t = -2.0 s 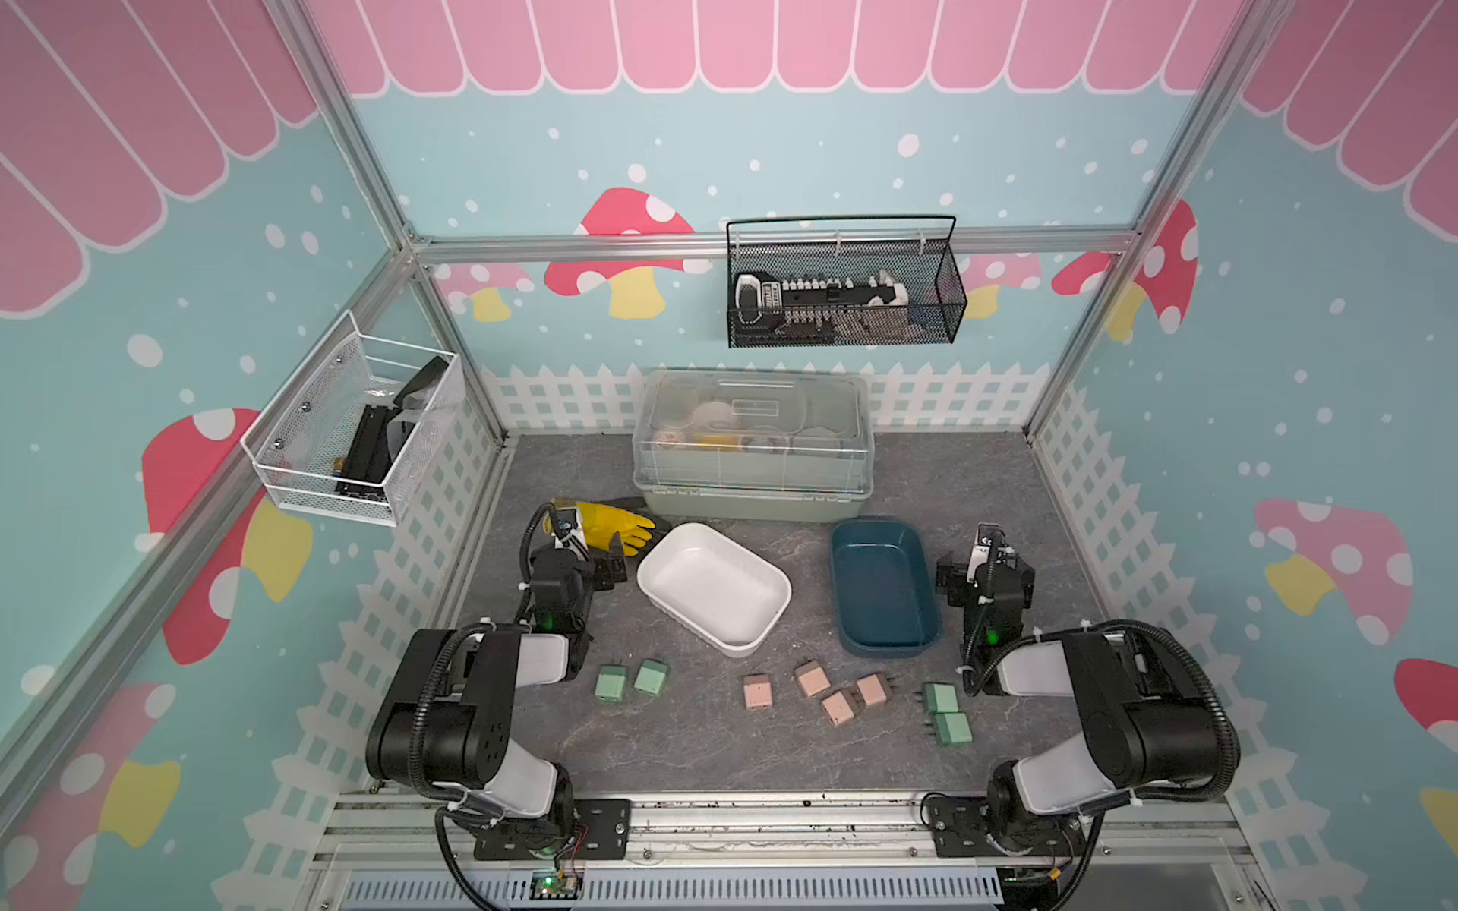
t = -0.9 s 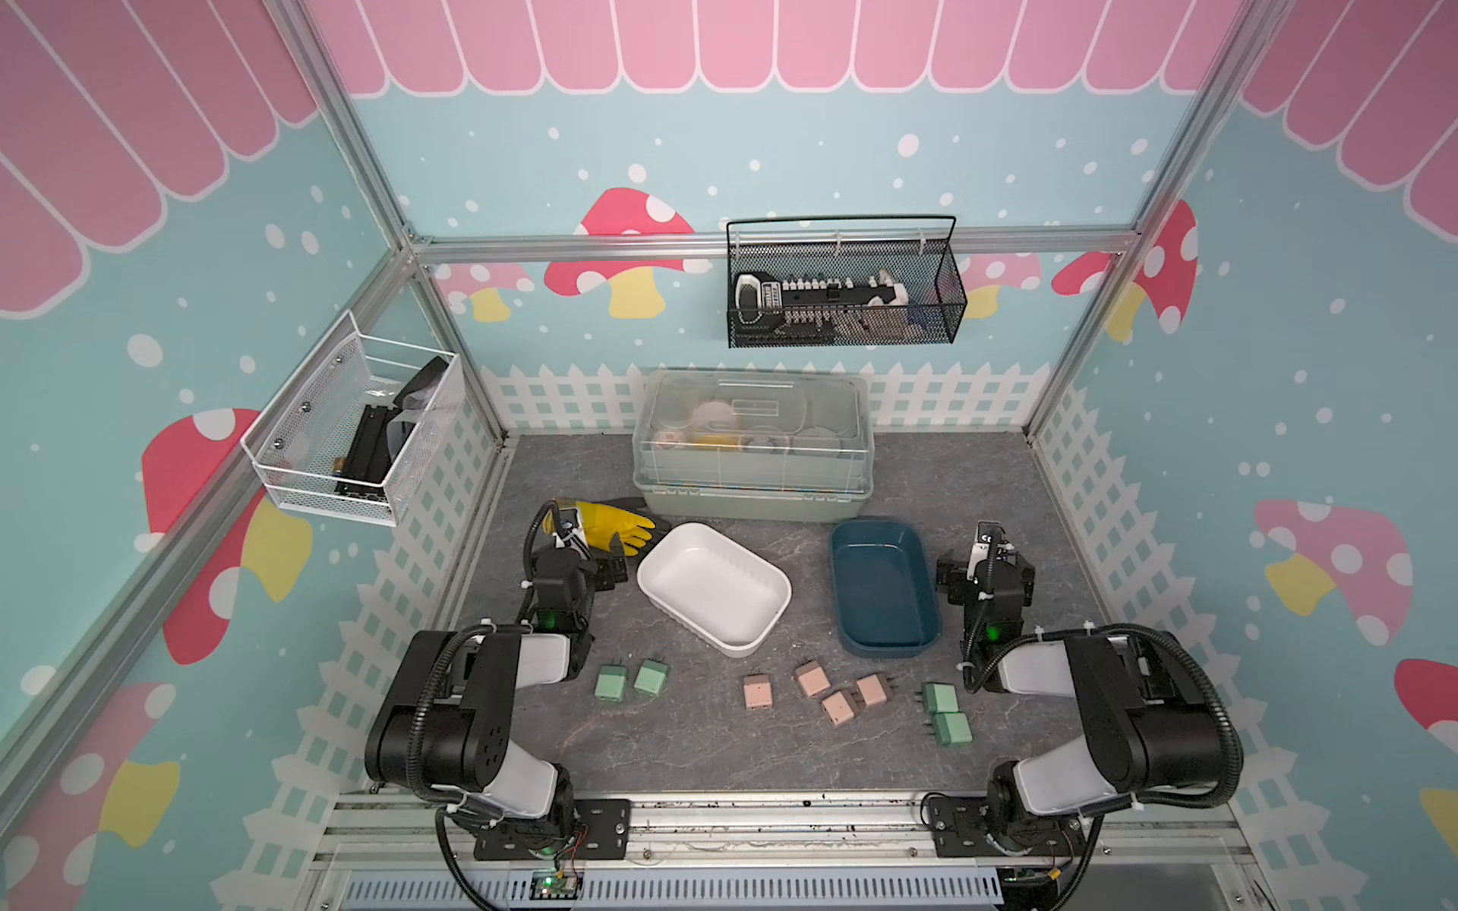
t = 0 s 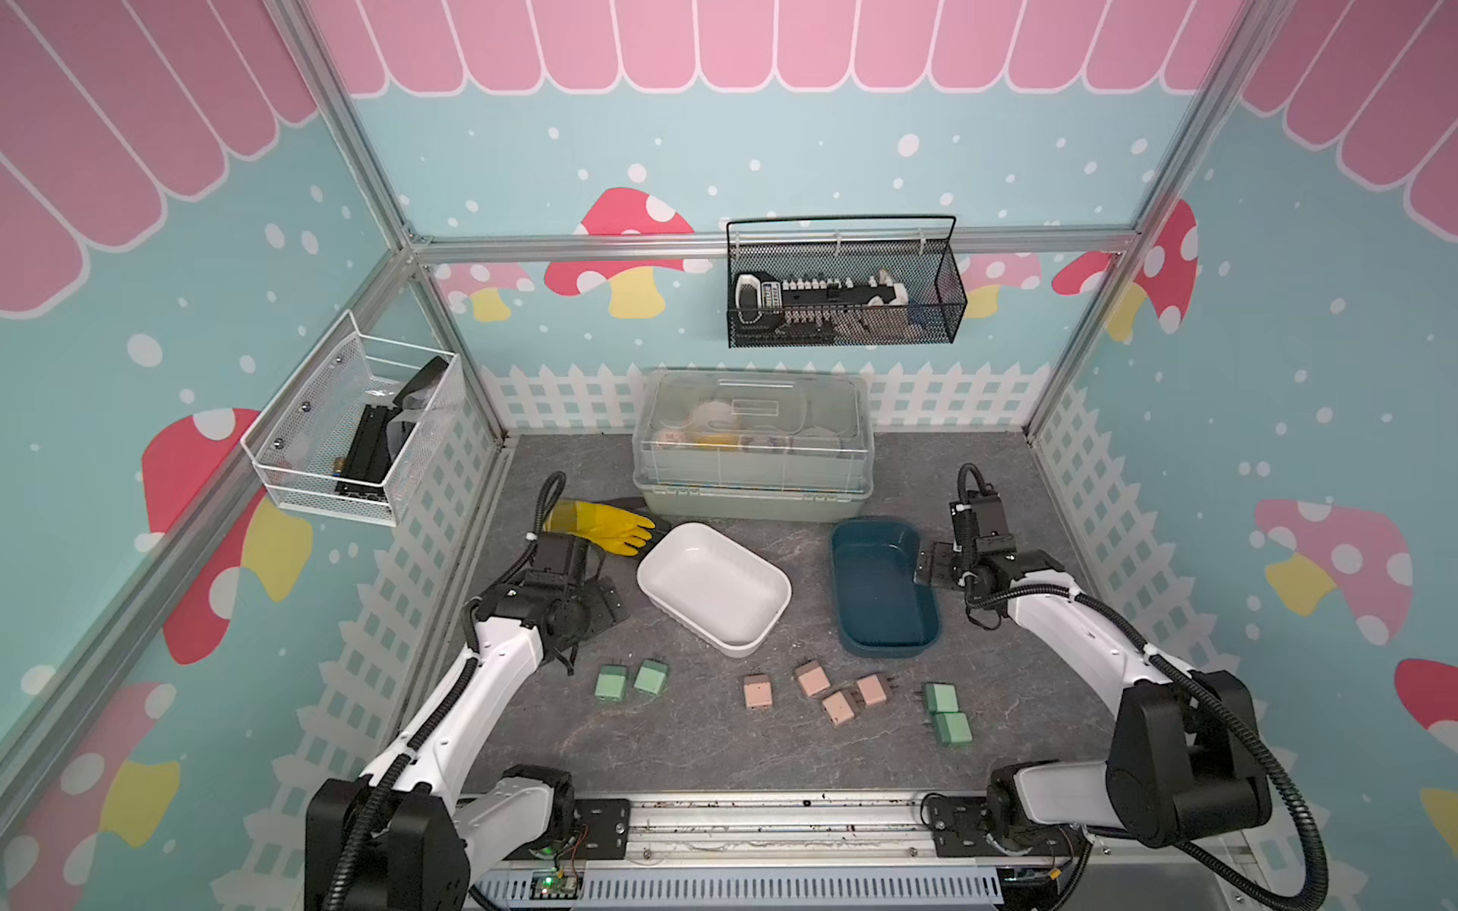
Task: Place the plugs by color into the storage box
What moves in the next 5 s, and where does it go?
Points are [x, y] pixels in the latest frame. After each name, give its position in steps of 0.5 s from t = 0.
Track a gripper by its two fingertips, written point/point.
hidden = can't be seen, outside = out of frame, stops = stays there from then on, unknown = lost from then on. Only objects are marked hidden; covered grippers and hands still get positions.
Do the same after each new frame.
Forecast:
green plug: [611, 681] [611, 681] [617, 679] [622, 686] hidden [622, 688] [622, 688] [622, 688] [619, 690] [615, 686] [621, 653]
robot's left gripper: [560, 638]/[614, 607] [582, 690]/[626, 654] [598, 677]/[633, 635] [603, 691]/[643, 651] [612, 708]/[658, 676] [597, 686]/[647, 661] [595, 689]/[644, 672] [605, 692]/[641, 679] [605, 698]/[632, 685] [602, 694]/[624, 682] [604, 653]/[625, 641]
robot's right gripper: [925, 561]/[982, 570] [912, 572]/[969, 578] [902, 577]/[959, 580] [905, 585]/[962, 588] [903, 593]/[960, 597] [905, 598]/[962, 602] stops

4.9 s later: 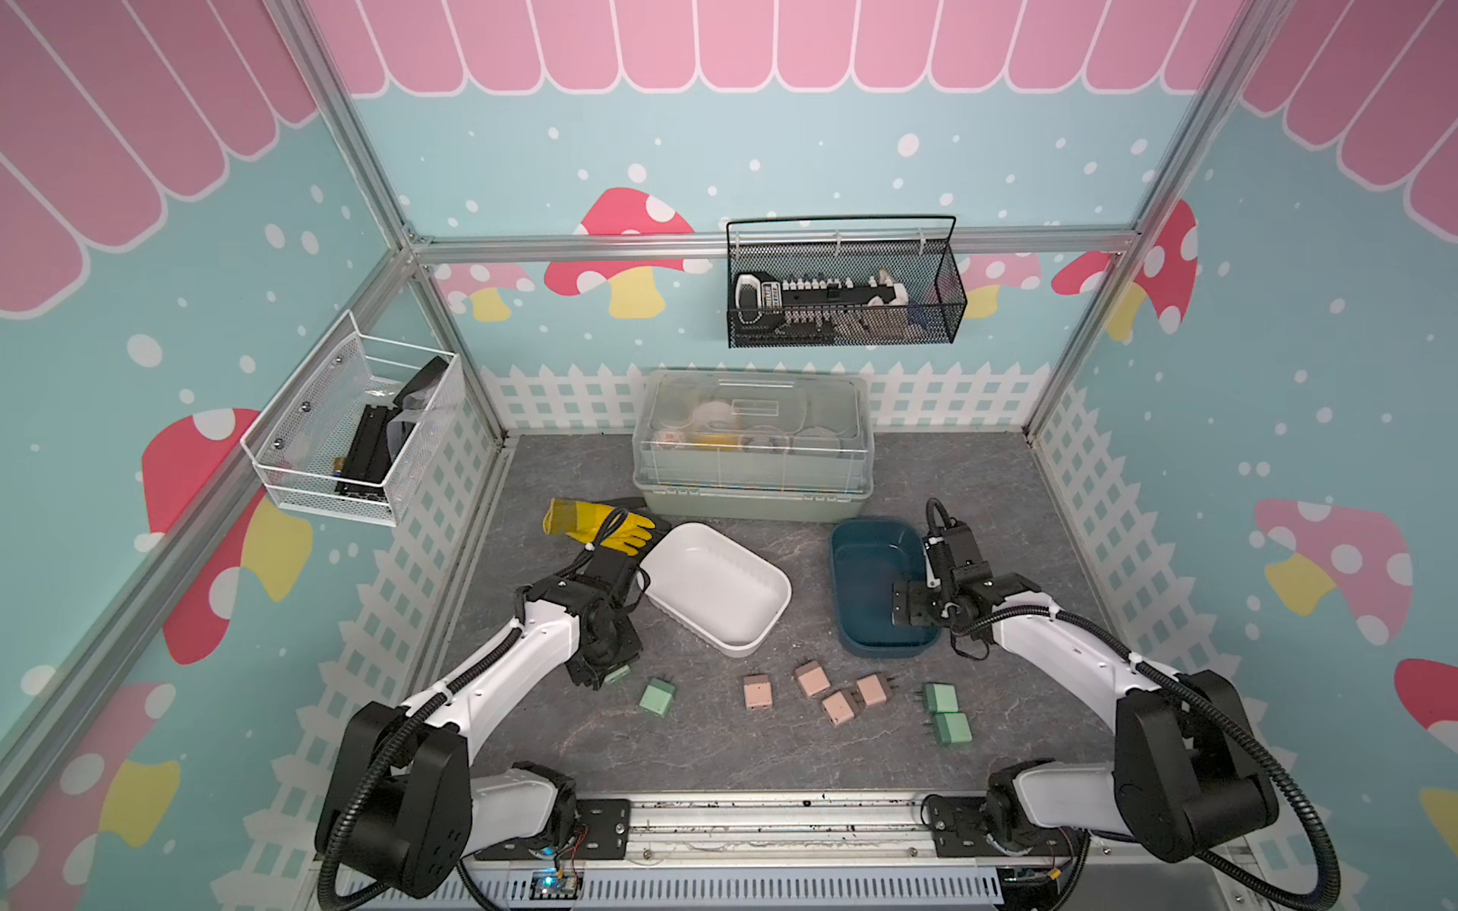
green plug: [613, 670] [653, 588] [692, 557] [698, 572] stops
robot's left gripper: [602, 670]/[624, 658] [636, 587]/[656, 577] [690, 551]/[708, 544] [693, 570]/[711, 563] [686, 576]/[706, 566] [677, 567]/[712, 549] [643, 603]/[682, 588] [625, 699]/[672, 685] [639, 698]/[677, 688] [640, 701]/[673, 692] [639, 715]/[673, 706]

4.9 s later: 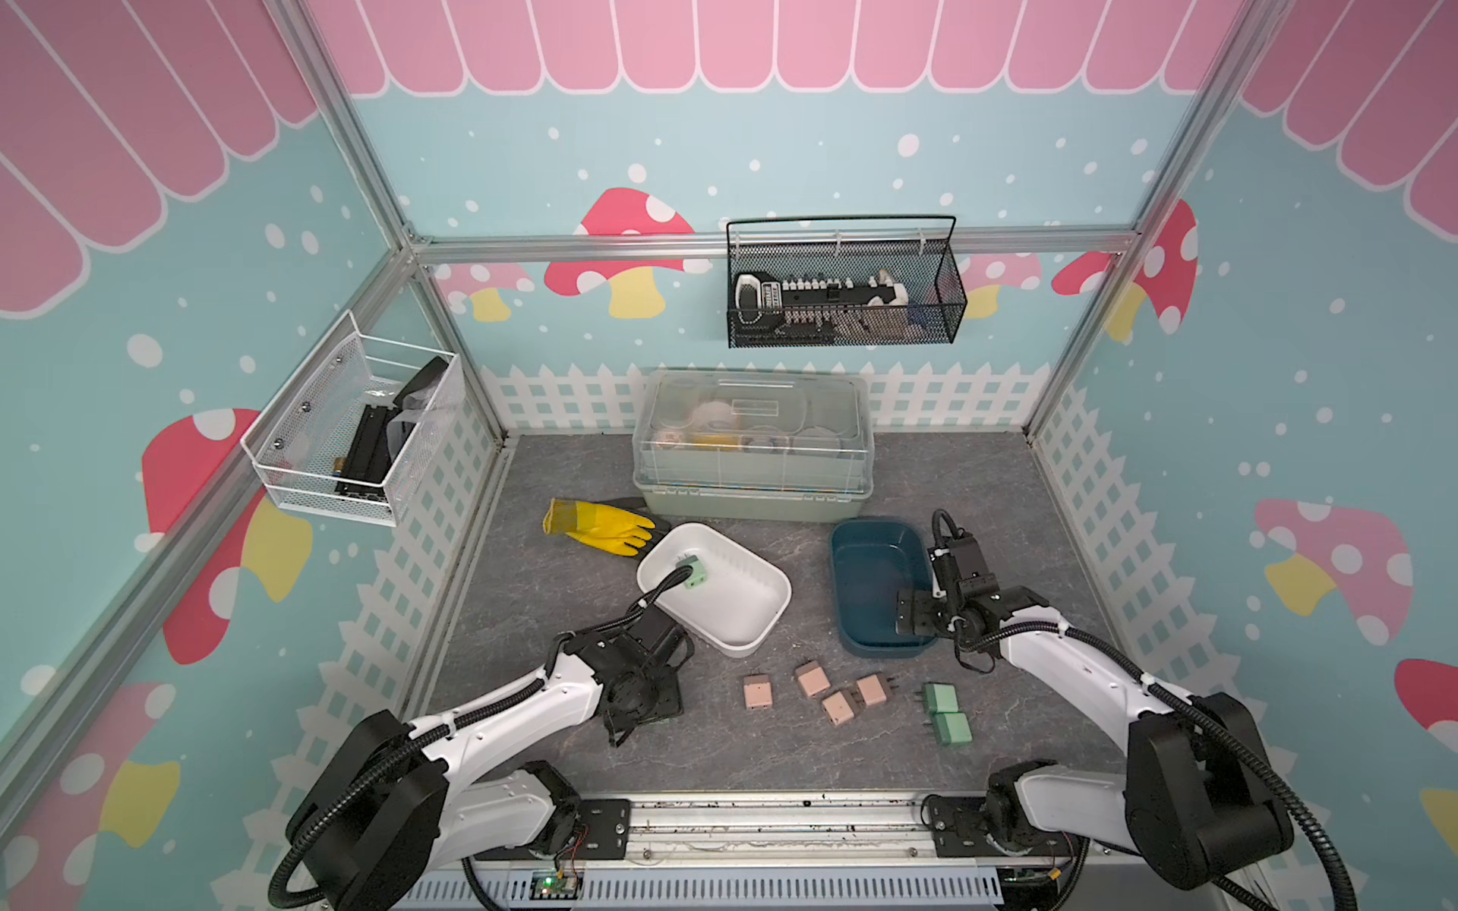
robot's left gripper: [639, 715]/[675, 705] [642, 711]/[664, 705] [672, 618]/[694, 614] [716, 582]/[736, 580] [717, 583]/[737, 580] [715, 590]/[737, 585] [705, 582]/[742, 573] [704, 574]/[744, 563] [713, 593]/[745, 583] [704, 559]/[742, 550] [687, 592]/[725, 584]
robot's right gripper: [900, 612]/[956, 617] [900, 613]/[955, 618] [900, 614]/[955, 618] [900, 614]/[955, 618] [901, 614]/[956, 619] [901, 615]/[958, 620] [904, 616]/[960, 620] [918, 600]/[978, 607] [915, 617]/[974, 625] [925, 579]/[987, 596] [923, 653]/[981, 678]

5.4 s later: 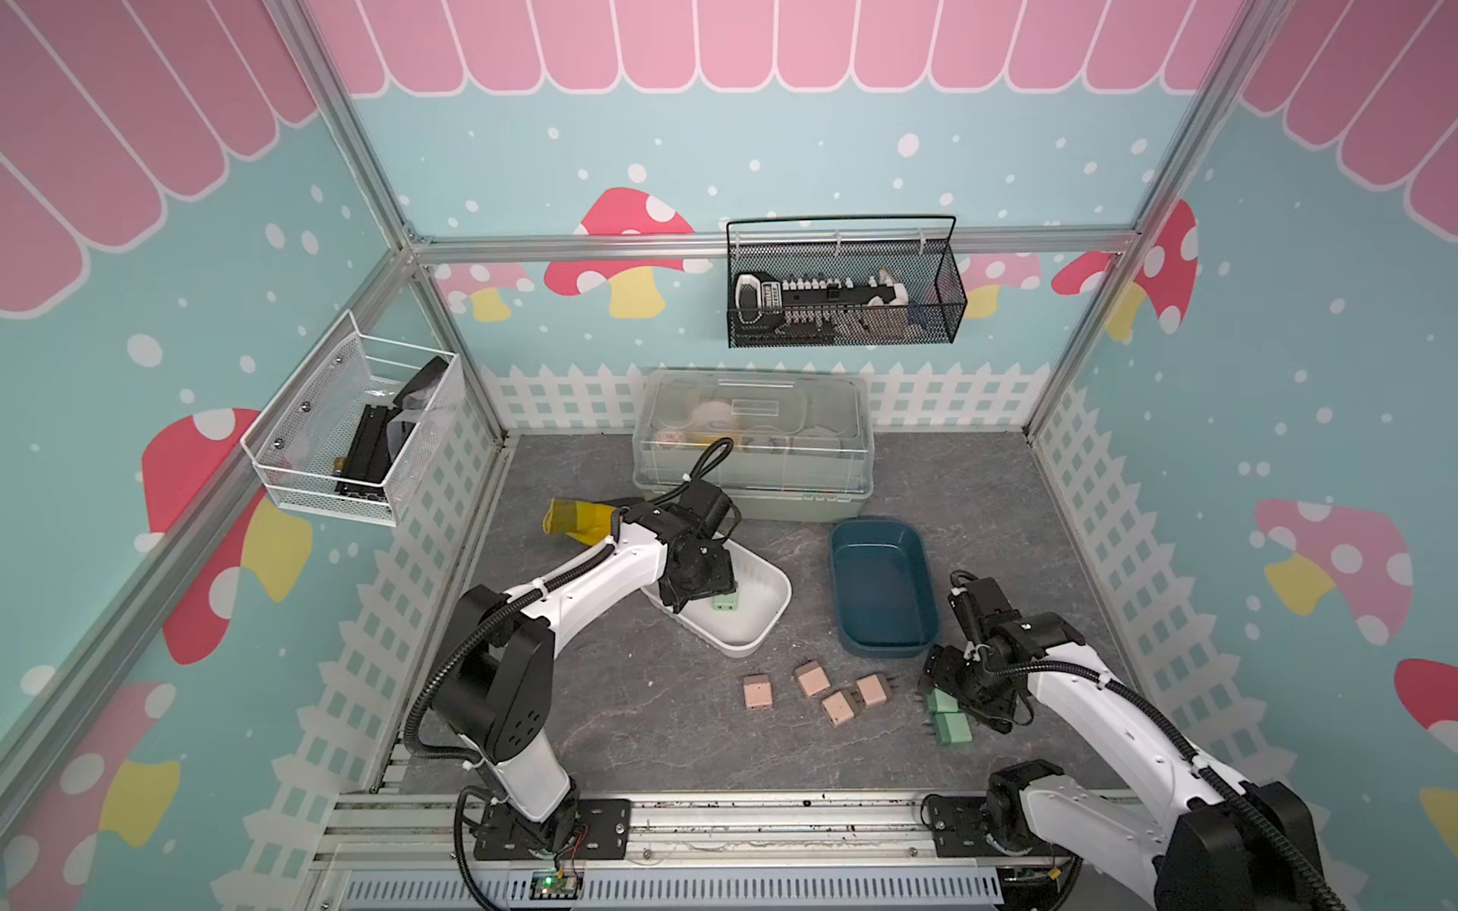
green plug: [941, 697] [944, 699] [958, 694] [973, 675] [973, 632] [970, 629] [970, 633] stops
robot's left gripper: [690, 594]/[727, 587] [695, 596]/[733, 589] [696, 595]/[733, 588] [698, 593]/[736, 586] [697, 591]/[735, 584] [698, 590]/[736, 583] [702, 591]/[740, 585] stops
robot's right gripper: [923, 689]/[972, 716] [924, 690]/[963, 710] [946, 680]/[970, 695] [966, 665]/[988, 684] [962, 592]/[989, 622] [959, 572]/[997, 602] [942, 585]/[978, 614] [951, 620]/[990, 650] [954, 637]/[994, 661] [960, 619]/[1005, 639] [947, 623]/[986, 637]

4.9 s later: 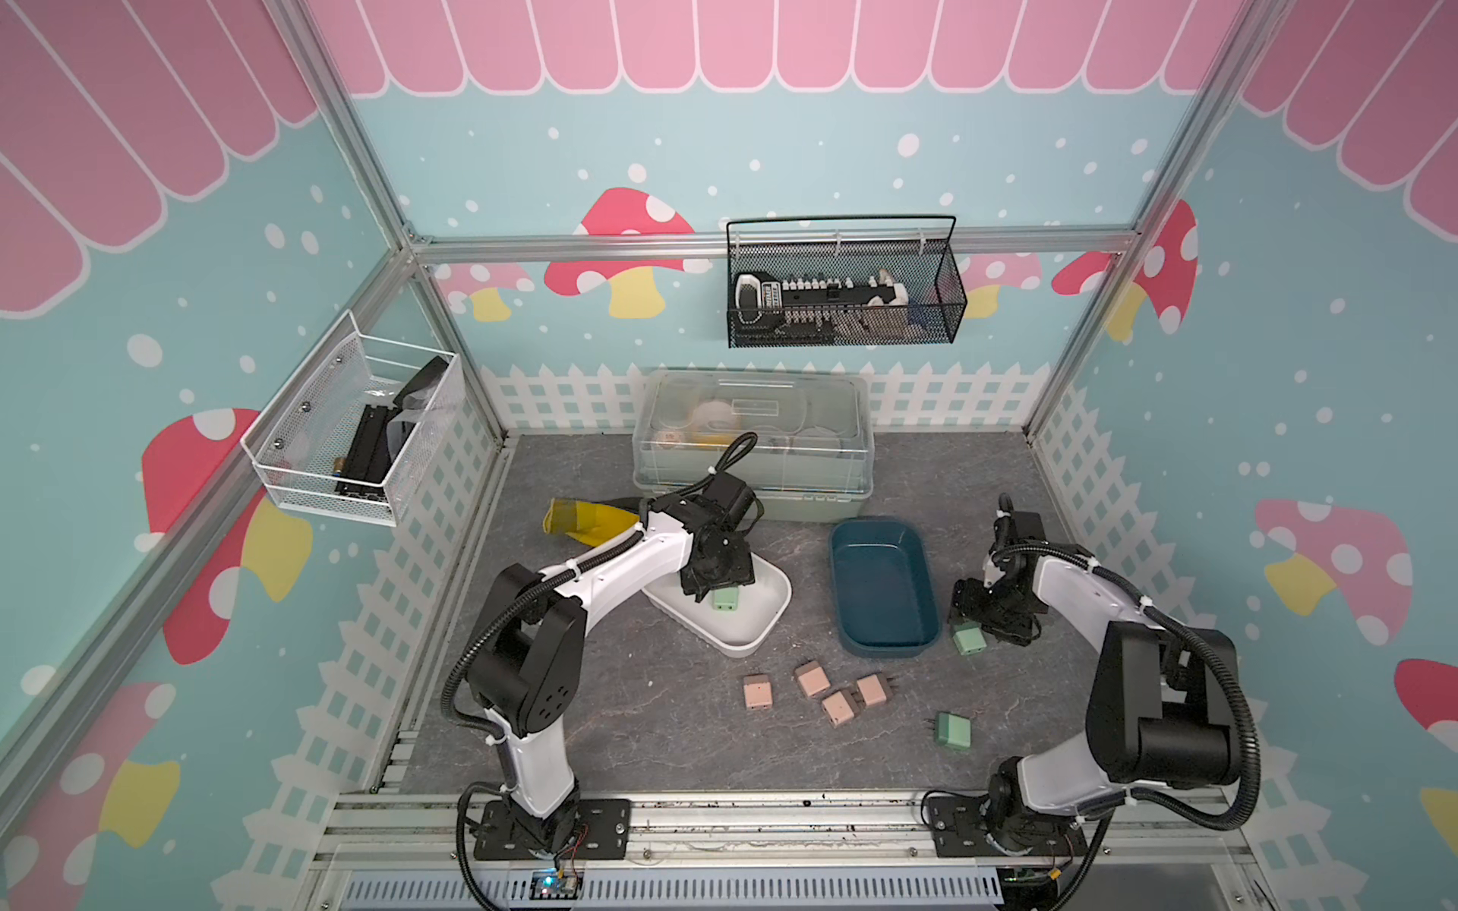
green plug: [968, 640] [957, 642] [959, 642] [970, 619] [866, 565] [757, 572] [752, 592] stops
robot's left gripper: [708, 584]/[745, 577] [708, 584]/[745, 577] [702, 579]/[739, 573] [639, 552]/[676, 540] [616, 547]/[653, 533] [616, 555]/[652, 541] [613, 562]/[650, 548] [613, 566]/[650, 551] [620, 565]/[656, 550] [638, 566]/[675, 553] [653, 564]/[690, 554]
robot's right gripper: [950, 620]/[992, 635] [944, 633]/[968, 640] [948, 634]/[967, 640] [958, 613]/[978, 620] [850, 547]/[869, 548] [734, 570]/[752, 566] [741, 594]/[758, 589] [734, 598]/[766, 586] [830, 574]/[872, 568] [915, 696]/[963, 699] [918, 728]/[968, 736]

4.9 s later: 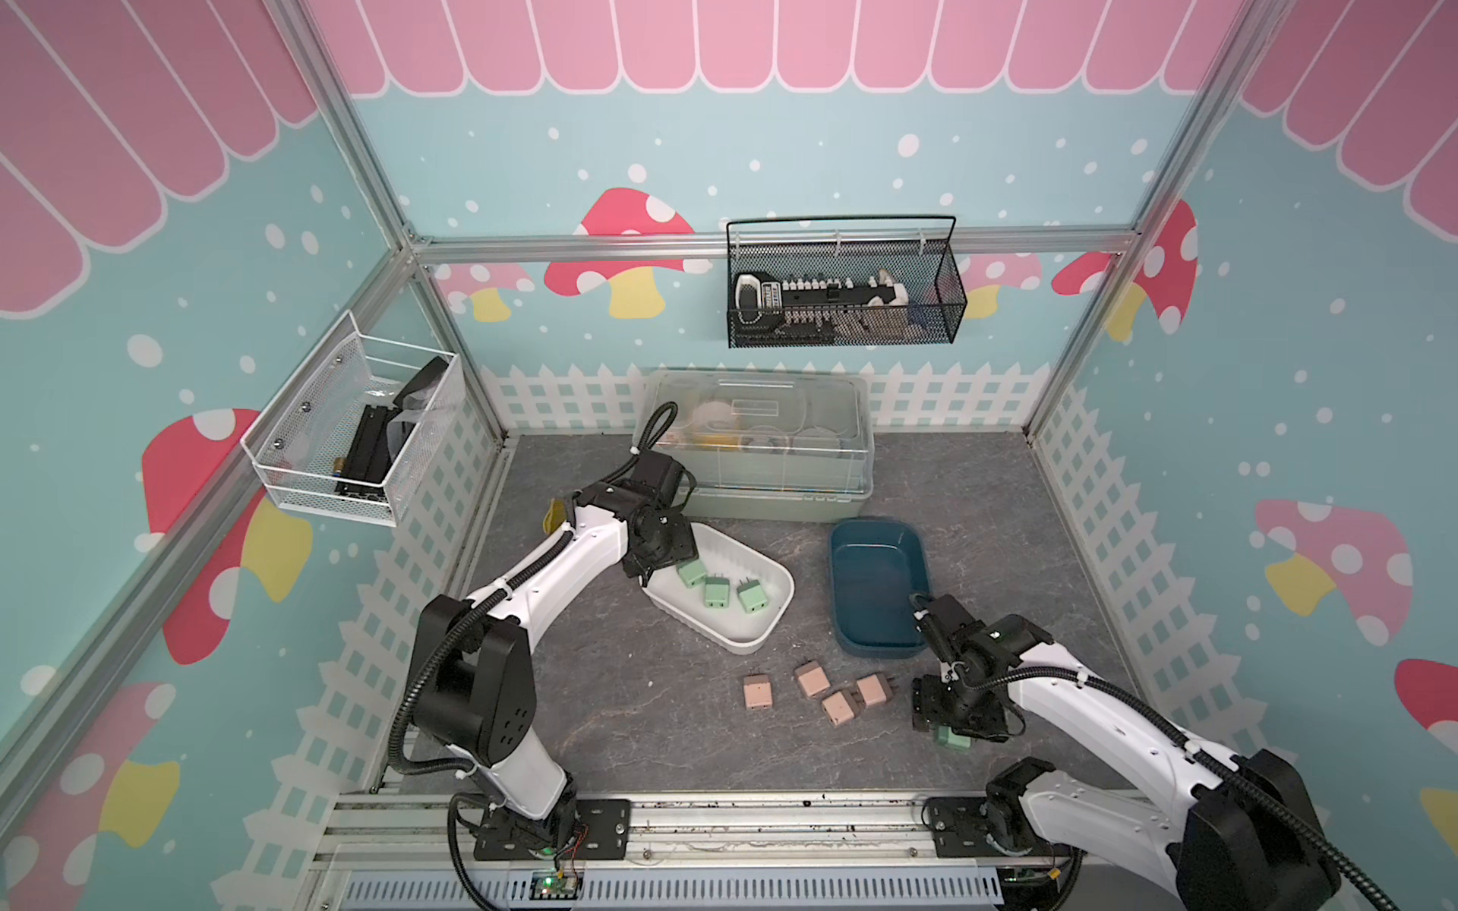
green plug: [952, 729] [955, 731] [958, 718] [960, 672] [961, 619] [959, 619] [959, 629] [959, 636] [959, 638] hidden hidden
robot's right gripper: [918, 725]/[968, 733] [926, 728]/[971, 737] [934, 709]/[970, 720] [937, 662]/[970, 674] [933, 594]/[972, 613] [936, 570]/[973, 589] [926, 586]/[962, 606] [940, 616]/[979, 638] [946, 639]/[974, 653] stops

